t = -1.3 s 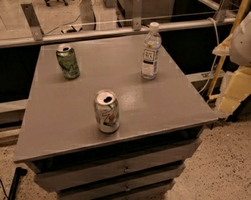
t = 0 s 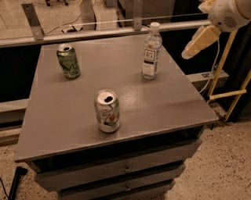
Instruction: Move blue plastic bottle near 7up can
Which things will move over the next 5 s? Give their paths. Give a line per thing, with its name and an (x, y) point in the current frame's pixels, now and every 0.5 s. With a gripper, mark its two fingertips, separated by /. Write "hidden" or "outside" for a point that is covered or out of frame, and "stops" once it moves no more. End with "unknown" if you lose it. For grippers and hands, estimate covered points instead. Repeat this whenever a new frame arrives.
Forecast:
clear plastic bottle with white cap: (151, 53) (151, 53) (151, 53) (151, 53) (151, 52) (148, 49) (145, 46) (140, 45) (138, 44) (133, 51) (126, 64)
robot gripper with yellow fingers: (185, 56)/(200, 7) (175, 54)/(192, 12) (161, 53)/(179, 18) (148, 52)/(165, 24) (142, 50)/(155, 31) (139, 46)/(149, 31) (137, 42)/(143, 32) (132, 42)/(138, 30) (130, 41)/(136, 30) (125, 49)/(131, 37) (117, 61)/(124, 46)

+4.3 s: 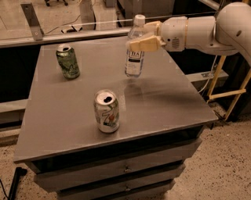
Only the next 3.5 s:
clear plastic bottle with white cap: (136, 47) (128, 60) (123, 72) (120, 81) (121, 82) (121, 84) (123, 86) (124, 87)
robot gripper with yellow fingers: (128, 45)/(134, 34) (120, 57)/(126, 43) (114, 70)/(120, 55) (110, 79)/(117, 64) (110, 79)/(117, 62) (113, 81)/(122, 57) (121, 82)/(133, 45) (127, 83)/(141, 37)

